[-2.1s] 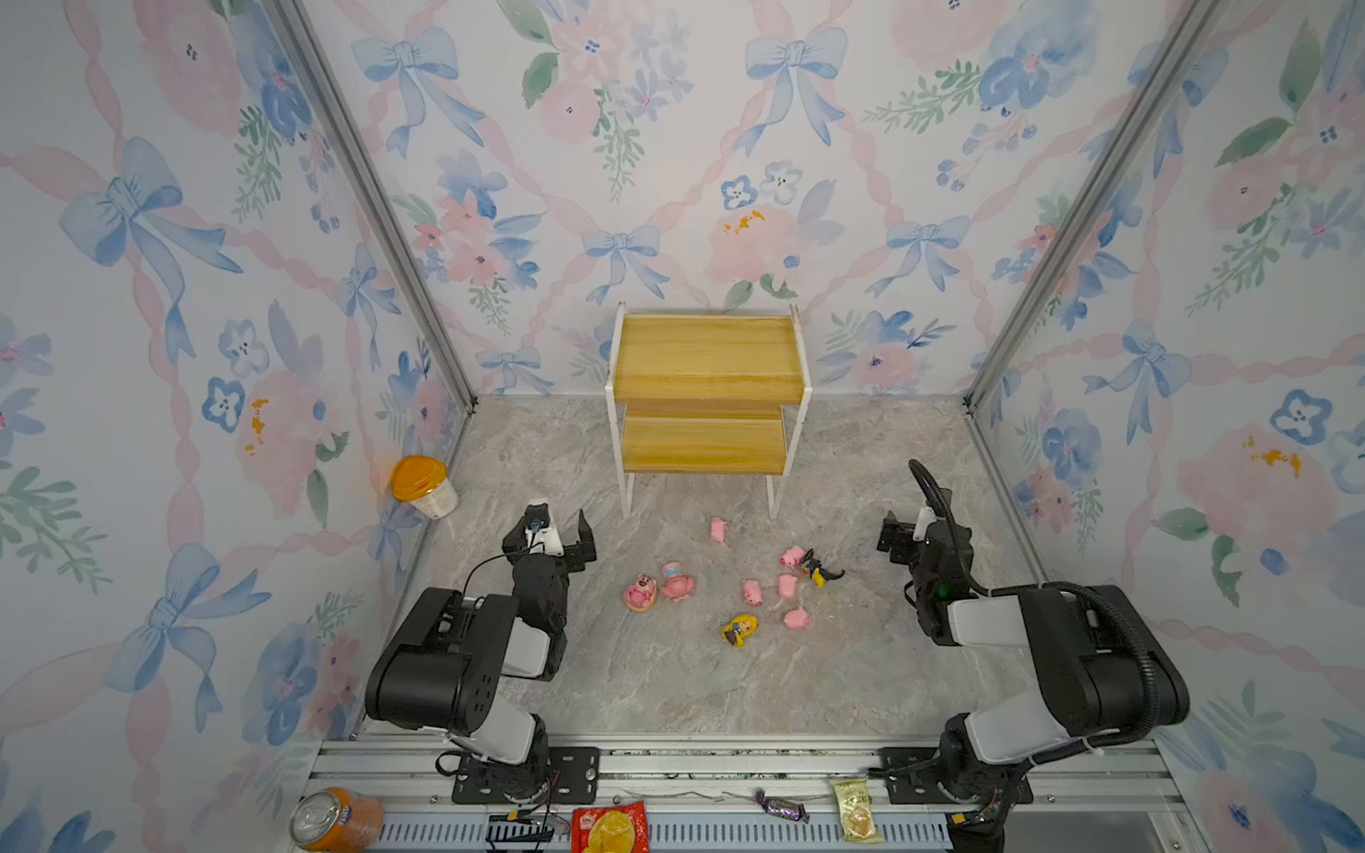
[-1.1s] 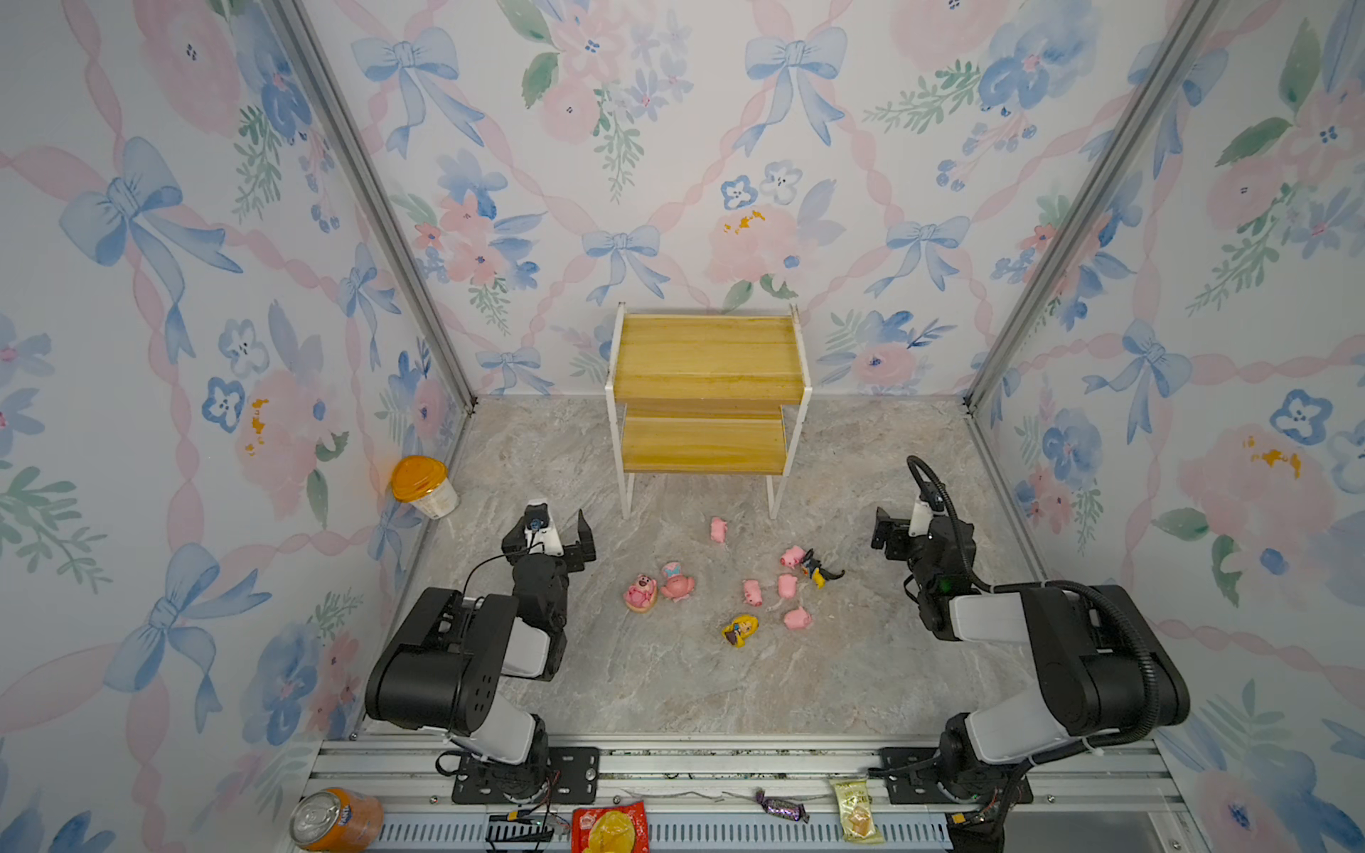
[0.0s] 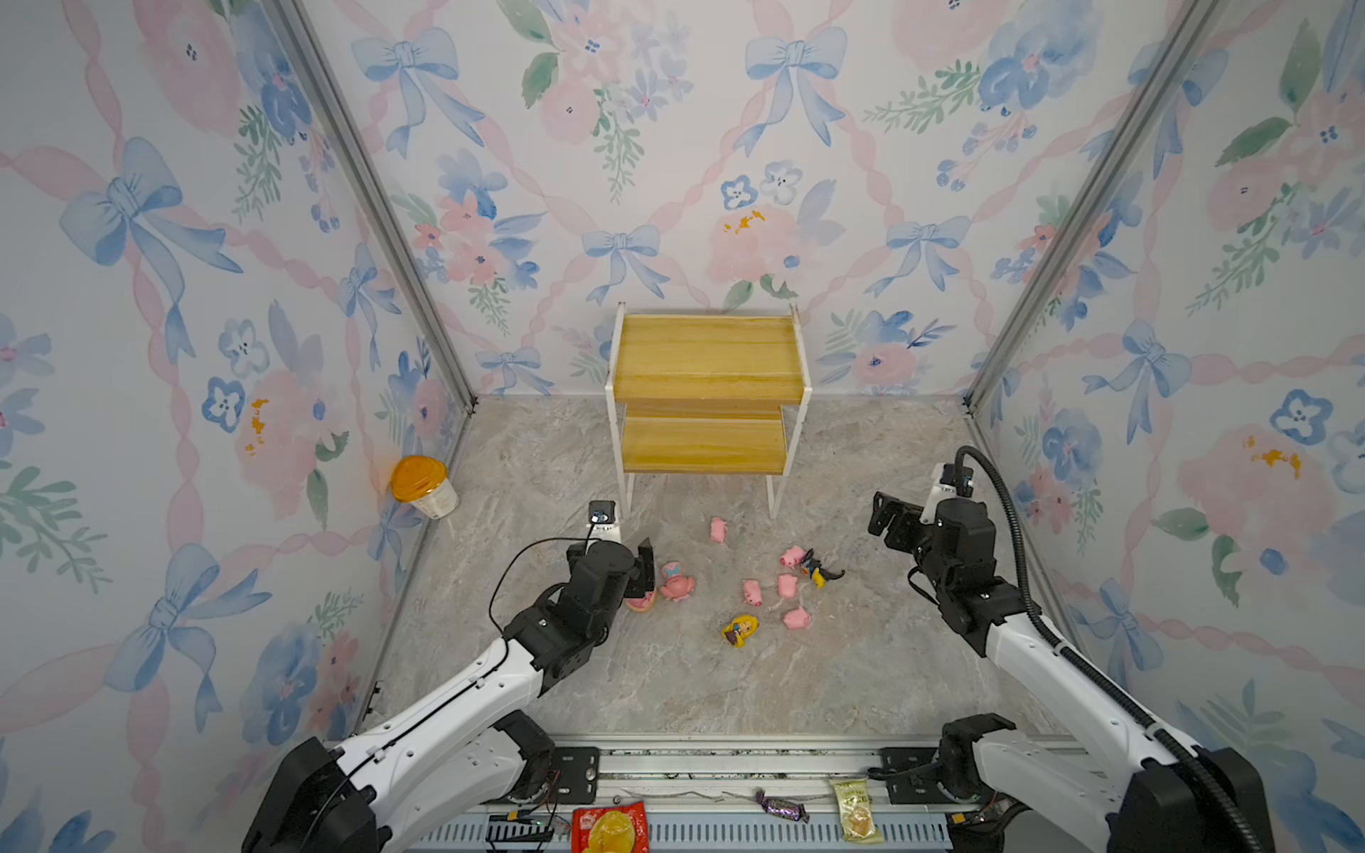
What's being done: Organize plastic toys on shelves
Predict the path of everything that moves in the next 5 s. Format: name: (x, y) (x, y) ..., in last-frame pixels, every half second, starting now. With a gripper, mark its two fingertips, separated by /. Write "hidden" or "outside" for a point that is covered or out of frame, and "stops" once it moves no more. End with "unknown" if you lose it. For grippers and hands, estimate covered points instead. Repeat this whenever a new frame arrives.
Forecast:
pink figurine on round base: (640, 593) hidden hidden hidden hidden hidden hidden hidden hidden (644, 482) (646, 475)
robot's left gripper: (601, 542)/(648, 543) (637, 573)/(674, 579) (664, 565)/(696, 566) (633, 571)/(666, 573) (622, 603)/(654, 607) (624, 595)/(656, 602) (634, 595)/(658, 601) (629, 563)/(655, 568) (636, 491)/(664, 495) (630, 485)/(658, 488) (632, 475)/(659, 478)
robot's right gripper: (877, 495)/(928, 509) (825, 518)/(871, 515) (821, 533)/(868, 532) (807, 548)/(851, 544) (800, 551)/(844, 542) (798, 551)/(841, 541) (797, 554)/(840, 543) (797, 553)/(840, 542) (796, 551)/(839, 539) (797, 550)/(840, 538) (788, 561)/(831, 543)

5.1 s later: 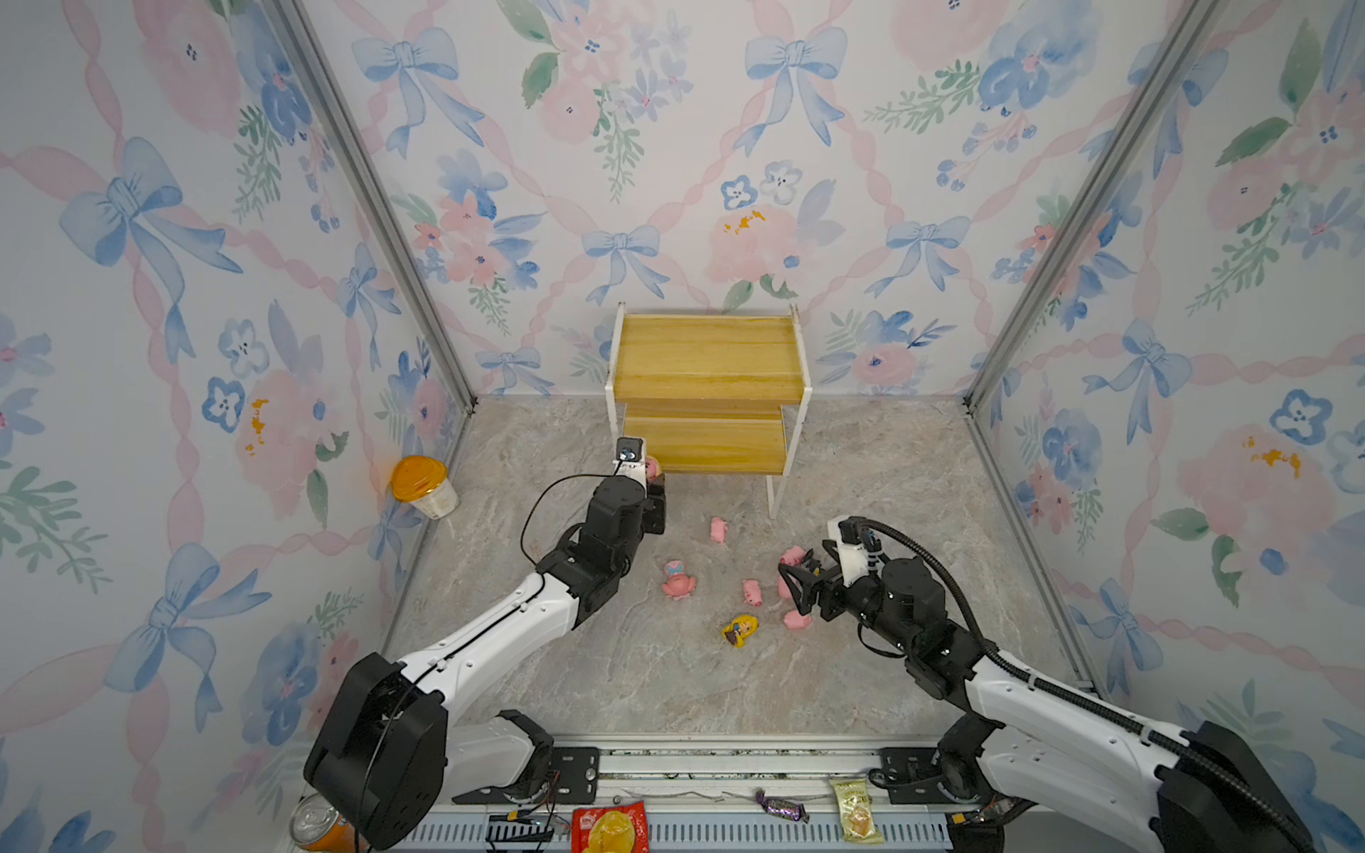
robot's left gripper: (632, 475)/(659, 478) (639, 478)/(666, 482) (647, 466)/(673, 470) (648, 454)/(675, 458) (647, 460)/(672, 464) (650, 452)/(676, 456) (649, 448)/(675, 451) (645, 447)/(673, 450) stops

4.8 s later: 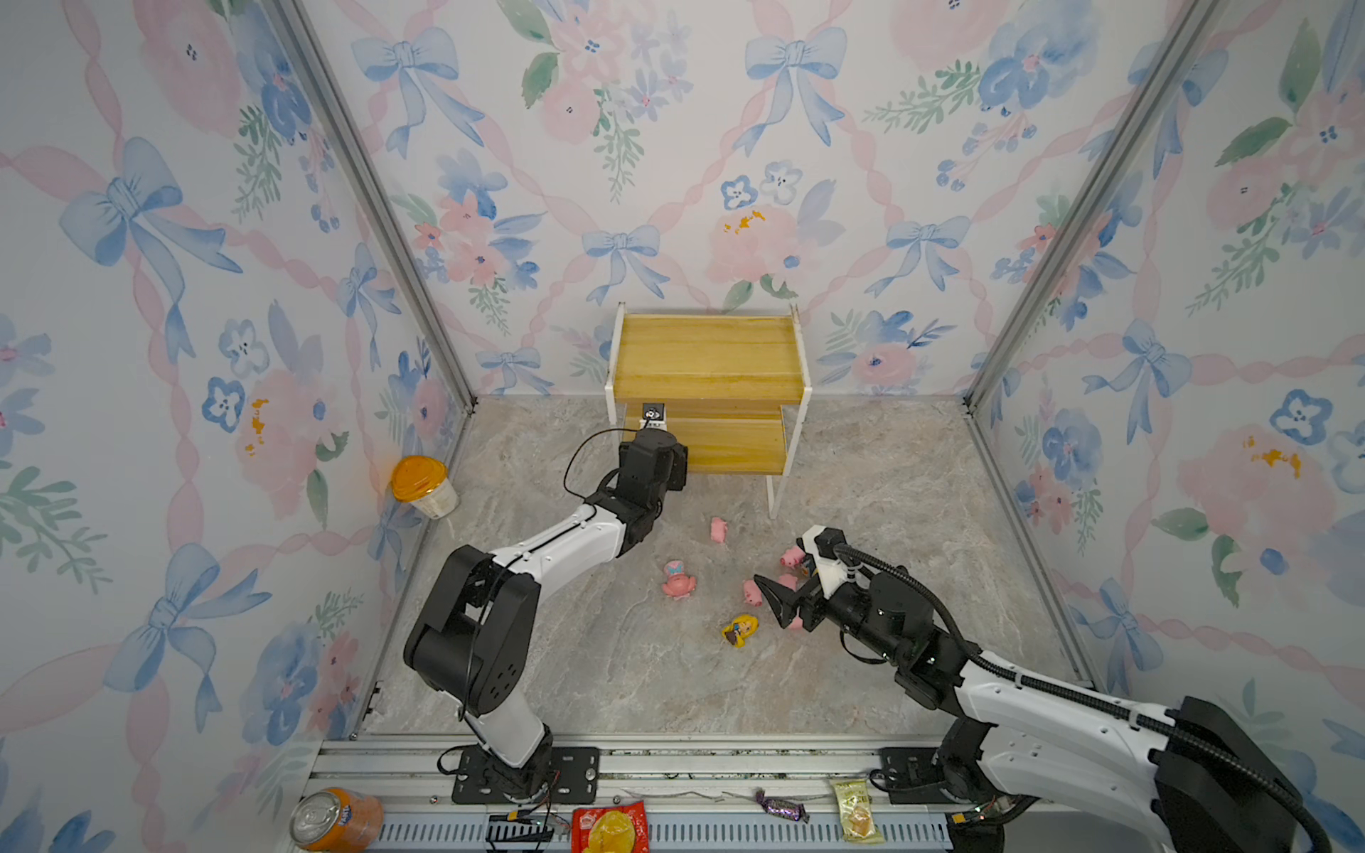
robot's left gripper: (642, 444)/(677, 447) (640, 441)/(678, 444) (632, 446)/(672, 450) (628, 466)/(652, 469) (672, 477)/(691, 480) (680, 457)/(696, 458) (665, 452)/(681, 453) (680, 454)/(708, 459) (695, 507)/(727, 522) (714, 578)/(739, 598) (697, 580)/(728, 587)
robot's right gripper: (755, 578)/(795, 543) (754, 580)/(793, 545) (751, 584)/(790, 548) (751, 584)/(790, 549) (750, 585)/(790, 550) (750, 584)/(790, 550) (748, 586)/(787, 552) (749, 586)/(789, 551) (804, 545)/(851, 538) (822, 557)/(871, 564) (810, 566)/(858, 570)

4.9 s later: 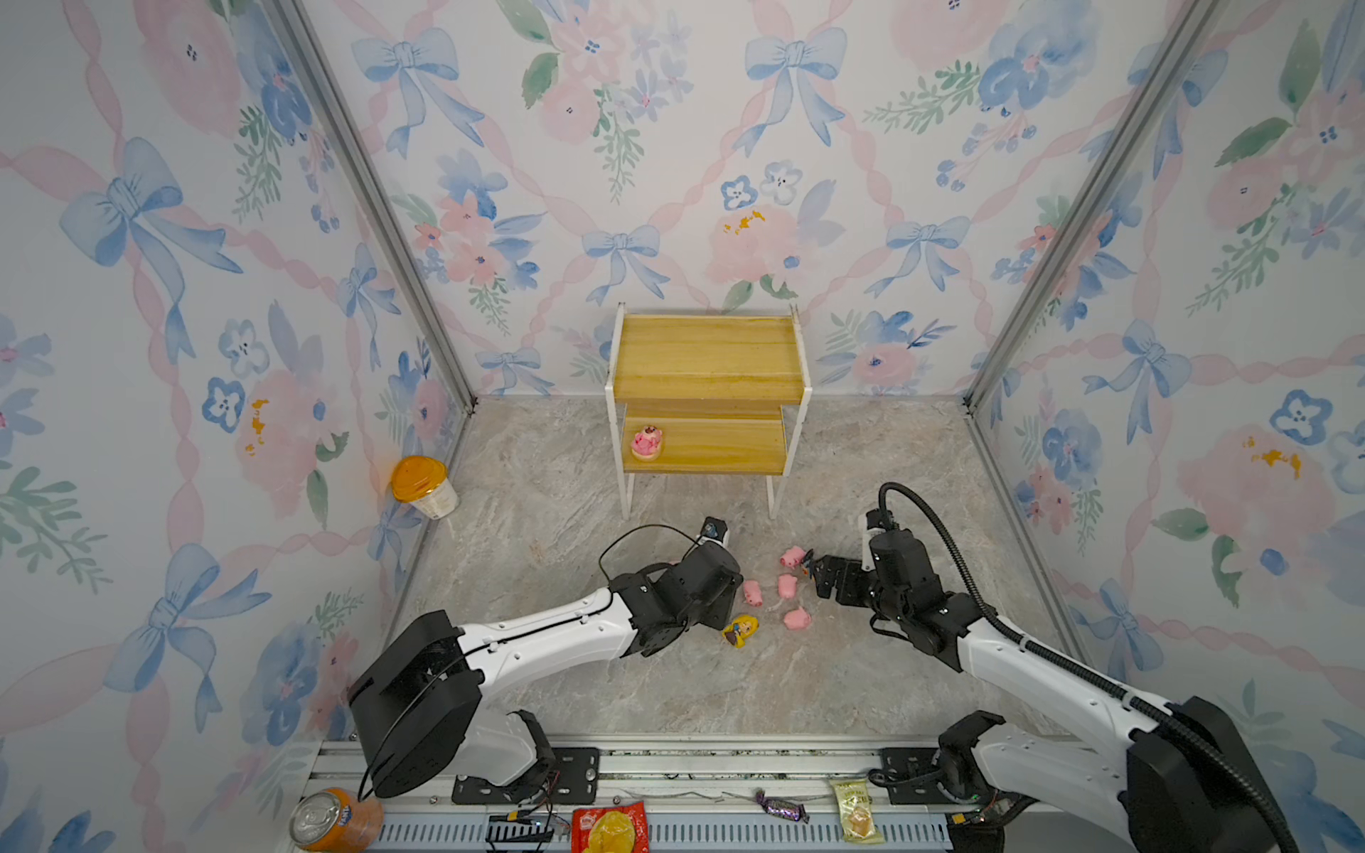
robot's left gripper: (701, 582)/(731, 592) (702, 584)/(733, 586) (722, 575)/(753, 578) (766, 583)/(797, 594) (710, 535)/(740, 541) (683, 535)/(713, 543) (668, 535)/(697, 542) (662, 536)/(691, 543) (660, 531)/(688, 538) stops
robot's right gripper: (813, 565)/(860, 571) (787, 572)/(835, 566) (794, 574)/(841, 572) (826, 559)/(872, 563) (785, 594)/(826, 567) (779, 598)/(803, 544) (805, 646)/(810, 588) (798, 641)/(797, 593) (797, 638)/(796, 597) stops

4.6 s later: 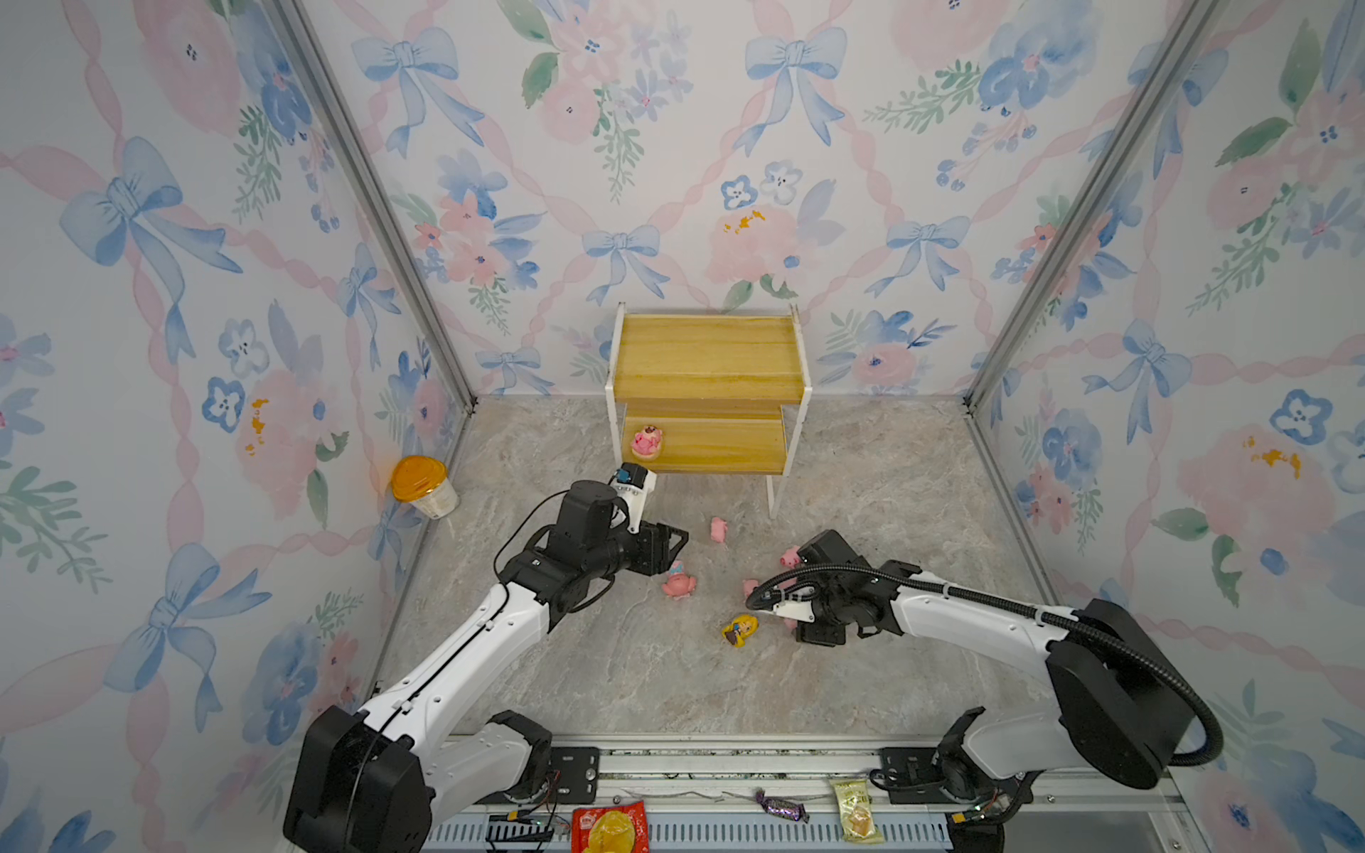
small pink pig toy: (796, 618) (777, 605) (758, 592) (707, 579) (629, 584) (604, 583) stops
robot's left gripper: (658, 531)/(686, 537) (654, 527)/(682, 533) (635, 515)/(664, 518) (576, 493)/(609, 490) (502, 490)/(538, 476) (489, 495)/(525, 478) (492, 498)/(527, 482) (495, 498)/(529, 482) (498, 499)/(532, 483) (505, 502)/(538, 486) (556, 532)/(587, 517)
robot's right gripper: (796, 633)/(796, 598) (794, 633)/(794, 609) (784, 599)/(786, 583) (706, 584)/(709, 566) (619, 594)/(627, 576) (594, 587)/(605, 571) (582, 588)/(601, 562) (588, 589)/(612, 557) (585, 577)/(608, 546) (593, 602)/(614, 568) (613, 609)/(634, 573)

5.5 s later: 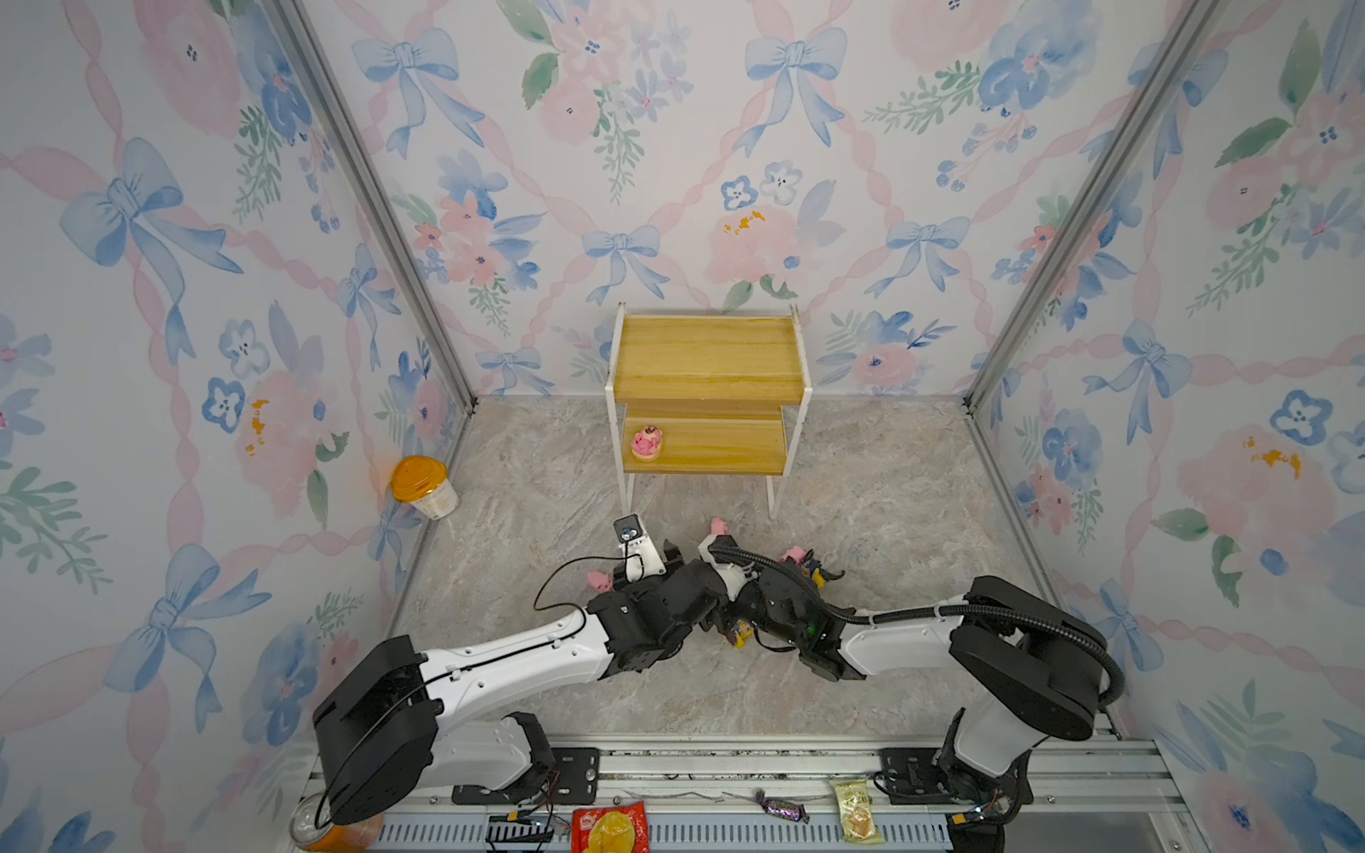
robot's left gripper: (635, 556)/(667, 544) (637, 573)/(664, 557) (612, 579)/(637, 560) (591, 589)/(618, 564) (585, 590)/(616, 563) (592, 589)/(619, 565) (589, 593)/(612, 571) (586, 595)/(608, 574) (591, 590)/(611, 570) (594, 585)/(607, 572) (596, 579)/(604, 572)
robot's right gripper: (675, 589)/(702, 558) (739, 580)/(770, 556) (741, 589)/(772, 566) (732, 599)/(762, 573) (727, 604)/(757, 575) (728, 599)/(758, 570) (725, 599)/(756, 569) (723, 603)/(752, 573) stops

